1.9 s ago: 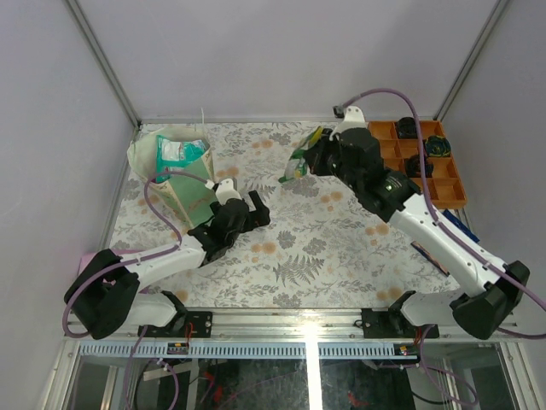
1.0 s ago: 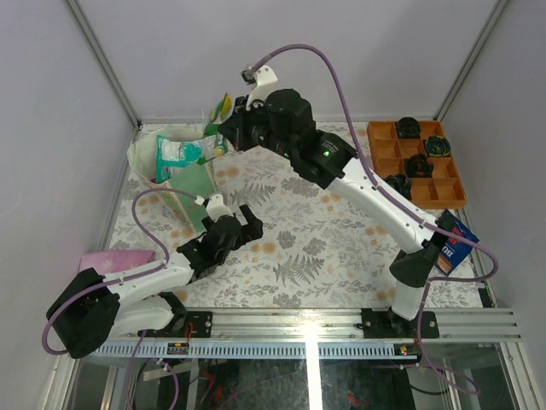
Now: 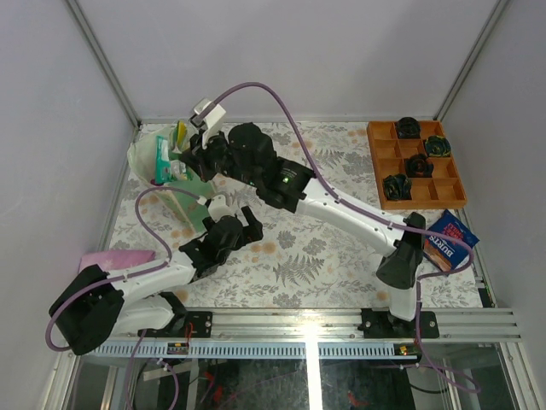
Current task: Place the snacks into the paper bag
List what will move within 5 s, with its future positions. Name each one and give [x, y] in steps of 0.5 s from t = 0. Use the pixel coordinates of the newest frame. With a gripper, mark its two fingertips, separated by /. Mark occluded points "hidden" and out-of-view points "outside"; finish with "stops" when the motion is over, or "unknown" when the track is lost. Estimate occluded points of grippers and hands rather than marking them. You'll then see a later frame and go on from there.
green and yellow snack packet: [178, 151] [171, 153] [173, 150] [173, 146] [172, 153] [166, 165] stops
robot's right gripper: [180, 156]/[180, 156] [177, 150]/[177, 150] [174, 154]/[174, 154] [183, 142]/[183, 142] [175, 152]/[181, 145] [177, 157]/[186, 146] [216, 156]/[233, 142] [307, 190]/[334, 184] [386, 207]/[411, 221] [372, 196]/[403, 210] [397, 196]/[423, 217]

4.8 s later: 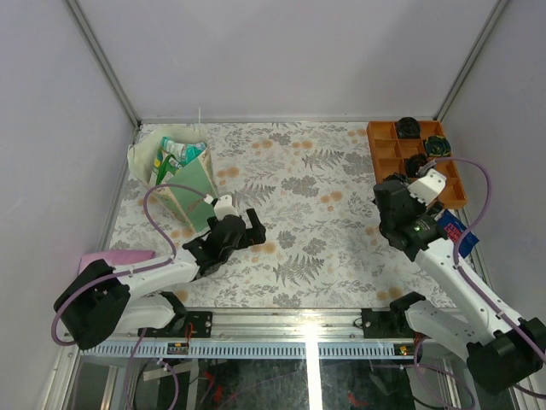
blue Burts crisp packet: [445, 243] [445, 243] [445, 243] [445, 242] [444, 241] [444, 239] [442, 238] [426, 237] [409, 234] [395, 227] [326, 232]
robot's right gripper: [390, 194]/[418, 213] [423, 221]/[443, 247] [435, 241]/[448, 270] [437, 249]/[444, 279] [439, 250]/[443, 278] [442, 258]/[443, 271] [442, 263]/[442, 263] [424, 261]/[424, 261] [404, 258]/[404, 258] [385, 250]/[385, 250] [347, 250]/[347, 250]

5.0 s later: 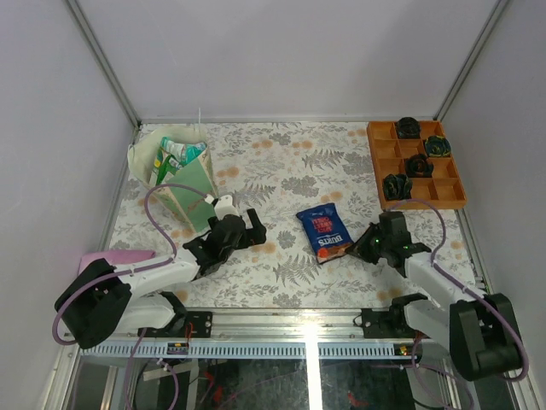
blue Burts crisp packet: [325, 232] [309, 225] [298, 198] [277, 169] [230, 142] [187, 134] [179, 138] [173, 140] [160, 135] [153, 134] [160, 138]
robot's right gripper: [347, 250]/[347, 250] [333, 234]/[333, 234] [328, 202]/[328, 202] [306, 168]/[306, 168] [257, 141]/[257, 141] [211, 132]/[211, 132] [204, 137]/[204, 137] [200, 138]/[200, 138] [190, 137]/[190, 137] [181, 135]/[181, 135] [187, 145]/[187, 145]

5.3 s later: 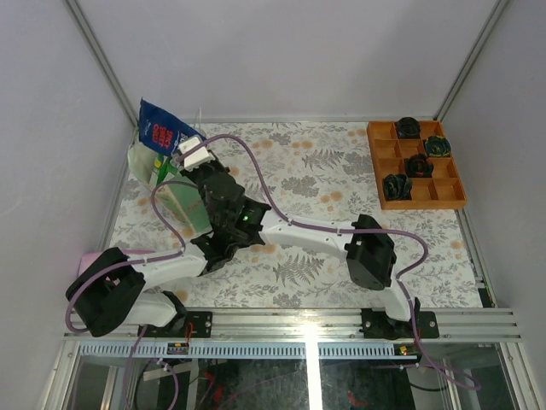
blue Burts crisp packet: [168, 135] [159, 139] [154, 132] [170, 131] [174, 131] [162, 137] [149, 136] [156, 138] [163, 137] [169, 134] [170, 134]
robot's left gripper: [237, 233]/[264, 228] [237, 231]/[264, 226] [236, 231]/[263, 226] [234, 232]/[261, 227] [235, 232]/[262, 227] [234, 232]/[261, 226] [228, 234]/[255, 228] [226, 234]/[253, 228] stops
robot's right gripper: [200, 145]/[200, 145] [194, 139]/[194, 139] [186, 131]/[186, 131] [197, 143]/[197, 143] [204, 146]/[204, 146] [195, 140]/[195, 140] [183, 129]/[183, 129] [189, 127]/[189, 127] [193, 137]/[197, 134] [196, 124]/[205, 117] [206, 133]/[223, 122]

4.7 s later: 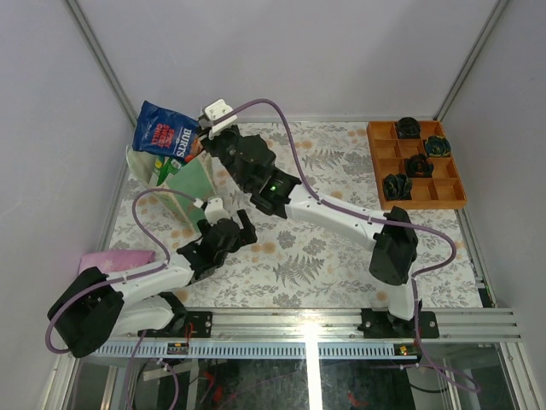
blue Burts crisp packet: [170, 134] [170, 134] [170, 134] [170, 134] [170, 134] [170, 134] [170, 134] [169, 141] [170, 149] [170, 153] [171, 156]
robot's left gripper: [227, 233]/[253, 226] [224, 230]/[251, 223] [219, 211]/[248, 202] [205, 169]/[227, 160] [162, 146]/[179, 135] [162, 126]/[176, 116] [167, 108]/[179, 98] [160, 129]/[170, 121] [168, 149]/[174, 144] [171, 154]/[176, 151] [171, 159]/[176, 156]
robot's right gripper: [199, 120]/[210, 113] [218, 147]/[245, 132] [258, 164]/[291, 152] [296, 203]/[326, 194] [299, 216]/[328, 207] [298, 220]/[327, 211] stops

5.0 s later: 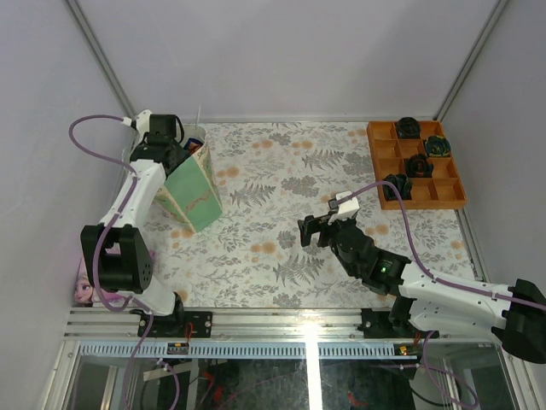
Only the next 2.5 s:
robot's left gripper: [171, 159]/[175, 155] [176, 164]/[180, 161] [168, 167]/[186, 155] [162, 148]/[189, 130] [200, 161]/[233, 148] [225, 200]/[257, 194]

